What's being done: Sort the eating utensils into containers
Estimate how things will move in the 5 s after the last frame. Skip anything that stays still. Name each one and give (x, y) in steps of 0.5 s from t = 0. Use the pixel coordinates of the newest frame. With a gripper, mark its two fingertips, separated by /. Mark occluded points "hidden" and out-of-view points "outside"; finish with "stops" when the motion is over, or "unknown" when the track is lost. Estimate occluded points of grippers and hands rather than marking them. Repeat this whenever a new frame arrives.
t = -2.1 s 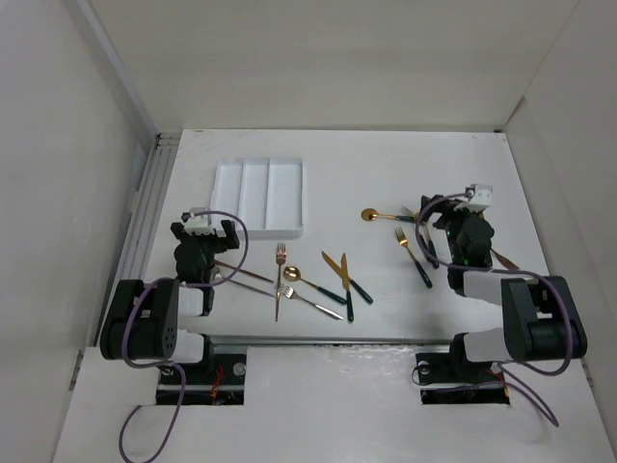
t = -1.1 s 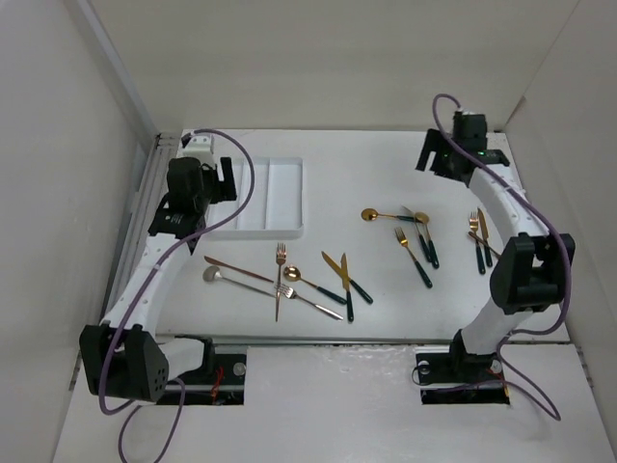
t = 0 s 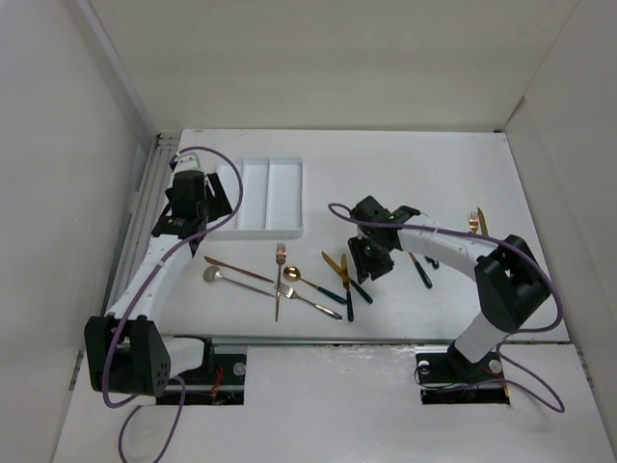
gold knife with green handle: (347, 277) (347, 277) (346, 256) (330, 214) (294, 201) (280, 203) stops
silver spoon: (237, 283) (237, 283) (237, 283) (237, 283) (237, 283) (237, 283) (237, 283) (237, 283) (237, 283) (238, 282) (236, 269)
robot's left gripper: (197, 210)/(222, 202) (194, 208)/(220, 199) (192, 209)/(218, 201) (193, 215)/(219, 207) (188, 216)/(216, 207) (188, 217)/(216, 208) (197, 218)/(221, 209) (216, 233)/(230, 223) (225, 286)/(238, 276) (234, 283)/(241, 277) (237, 274)/(240, 272)
robot's right gripper: (359, 282)/(371, 279) (356, 293)/(369, 288) (364, 288)/(365, 288) (315, 200)/(317, 200) (288, 215)/(290, 215) (283, 209)/(296, 210) (322, 223)/(343, 222) (322, 238)/(345, 238) (332, 256)/(355, 256) (341, 258)/(366, 259) (347, 255)/(372, 256)

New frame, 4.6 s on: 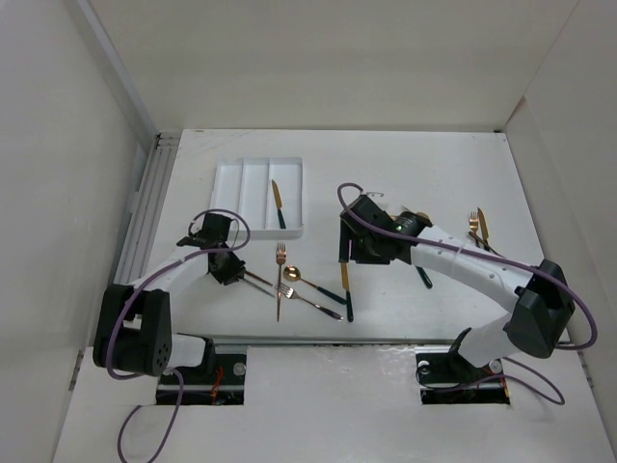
silver spoon: (239, 279) (235, 266) (237, 232) (248, 192) (256, 195) stops
gold knife with green handle: (347, 287) (347, 287) (347, 287) (347, 287) (347, 287) (347, 287) (347, 287) (347, 287) (348, 287) (349, 285) (318, 239)
robot's left gripper: (237, 278)/(240, 275) (235, 274)/(238, 273) (230, 242)/(233, 241) (248, 181)/(251, 181) (250, 187)/(253, 187) (252, 187)/(261, 186) (232, 165)/(242, 164) (198, 168)/(210, 166) (189, 163)/(202, 160) (188, 167)/(201, 164) (182, 167)/(195, 164)
robot's right gripper: (343, 257)/(368, 258) (348, 255)/(373, 255) (337, 237)/(363, 234) (331, 215)/(355, 210) (331, 217)/(355, 212) (337, 234)/(363, 227) (348, 280)/(366, 276) (349, 300)/(363, 299) (348, 307)/(359, 306) (349, 296)/(353, 296) (340, 269)/(340, 269)

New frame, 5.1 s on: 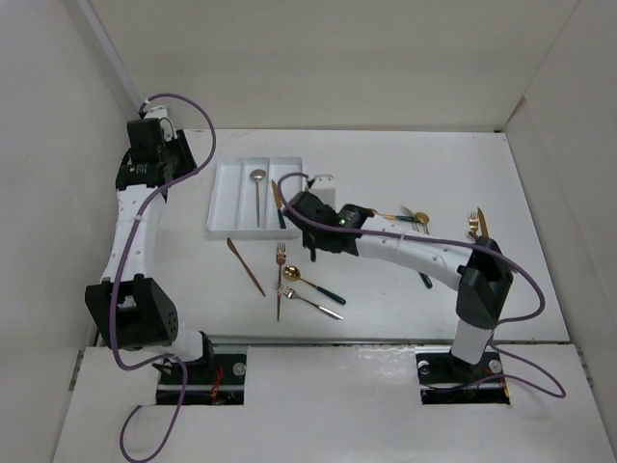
copper knife: (245, 266) (245, 266) (245, 266) (245, 266) (245, 266) (245, 266) (245, 267) (247, 271) (254, 271) (276, 228) (287, 193)
gold knife with green handle: (309, 226) (287, 206) (283, 202) stops
robot's left gripper: (181, 168)/(194, 164) (171, 169)/(185, 165) (171, 170)/(185, 166) (173, 172)/(187, 168) (213, 234)/(226, 227) (233, 265)/(257, 259) (239, 275)/(251, 271) (245, 274)/(249, 273) (253, 281)/(257, 280) (273, 242)/(276, 242) (291, 186)/(294, 186)
robot's right gripper: (312, 235)/(312, 235) (286, 214)/(286, 214) (288, 201)/(288, 201) (279, 207)/(294, 207) (300, 211)/(327, 206) (332, 238)/(360, 237) (346, 241)/(375, 241) (357, 242)/(387, 244) (365, 242)/(395, 246) (360, 241)/(390, 244) (343, 220)/(374, 220)

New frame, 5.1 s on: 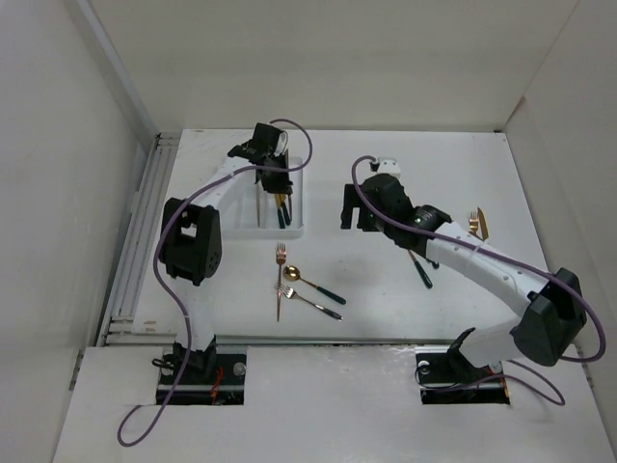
copper knife: (289, 186) (292, 199) (292, 200) (292, 200) (292, 200) hidden (292, 200) stops
gold spoon with green handle: (314, 286) (314, 286) (314, 286) (314, 286) (318, 279) (287, 224) (239, 167) (248, 194) (248, 199) stops
robot's left gripper: (289, 192)/(292, 191) (283, 199)/(296, 196) (243, 161)/(259, 157) (161, 179)/(181, 168) (141, 182)/(161, 170) (136, 184)/(158, 170) (139, 185)/(161, 172) (144, 186)/(165, 174) (176, 178)/(190, 170) (226, 202)/(243, 200) (224, 208)/(243, 208)
robot's right gripper: (343, 215)/(374, 215) (339, 220)/(370, 217) (324, 274)/(340, 263) (324, 293)/(336, 284) (323, 285)/(324, 284) (296, 239)/(296, 238) (237, 173)/(238, 173) (238, 187)/(251, 188) (244, 199)/(269, 193) (314, 317)/(333, 298) (309, 309)/(325, 295)

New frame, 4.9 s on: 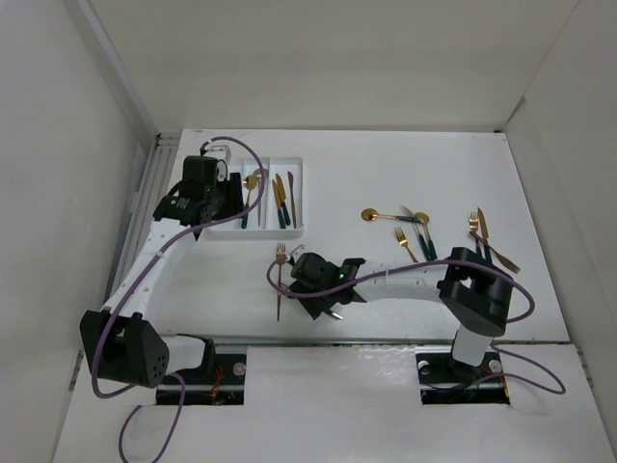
silver fork: (309, 302) (308, 300) (304, 268) (297, 163) (293, 166) (277, 169) (241, 178) (225, 188) (228, 192) hidden (228, 192)
robot's left gripper: (224, 208)/(243, 207) (224, 206)/(242, 205) (240, 198)/(260, 203) (278, 193)/(294, 207) (279, 194)/(291, 201) (287, 193)/(289, 194) (235, 183)/(238, 183) (223, 204)/(226, 203) (217, 193)/(229, 193) (266, 213)/(285, 220) (272, 261)/(287, 269)
robot's right gripper: (310, 309)/(326, 296) (308, 299)/(308, 299) (301, 263)/(301, 263) (295, 169)/(295, 169) (291, 173)/(291, 173) (288, 176)/(288, 176) (301, 154)/(324, 160) (309, 158)/(331, 163) (315, 158)/(338, 163) (331, 197)/(355, 202) (346, 230)/(369, 239)

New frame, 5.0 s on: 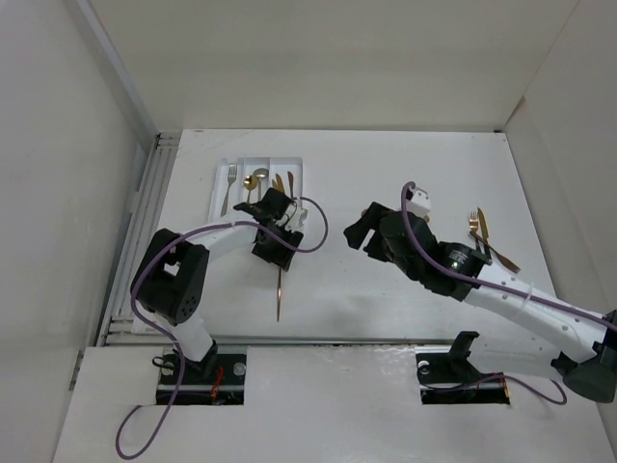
copper fork: (280, 281) (280, 281) (280, 282) (304, 226) (225, 171) (229, 190) (232, 193) stops
gold fork with green handle: hidden hidden hidden (414, 258) (414, 258) (414, 258) (413, 258) (412, 258) (404, 255) (386, 230) (331, 166)
robot's left gripper: (272, 261)/(287, 268) (275, 270)/(285, 274) (284, 274)/(287, 275) (308, 218)/(310, 220) (226, 166)/(228, 166) (229, 180)/(232, 180) (223, 184)/(235, 183) (187, 120)/(221, 117) (181, 124)/(219, 119) (200, 130)/(234, 130) (273, 163)/(297, 174)
robot's right gripper: (346, 229)/(369, 238) (348, 237)/(372, 247) (362, 230)/(385, 242) (387, 168)/(410, 182) (372, 157)/(395, 165) (379, 191)/(403, 200) (393, 230)/(420, 239) (404, 266)/(427, 273) (397, 263)/(414, 267) (398, 256)/(398, 256) (328, 150)/(328, 150)

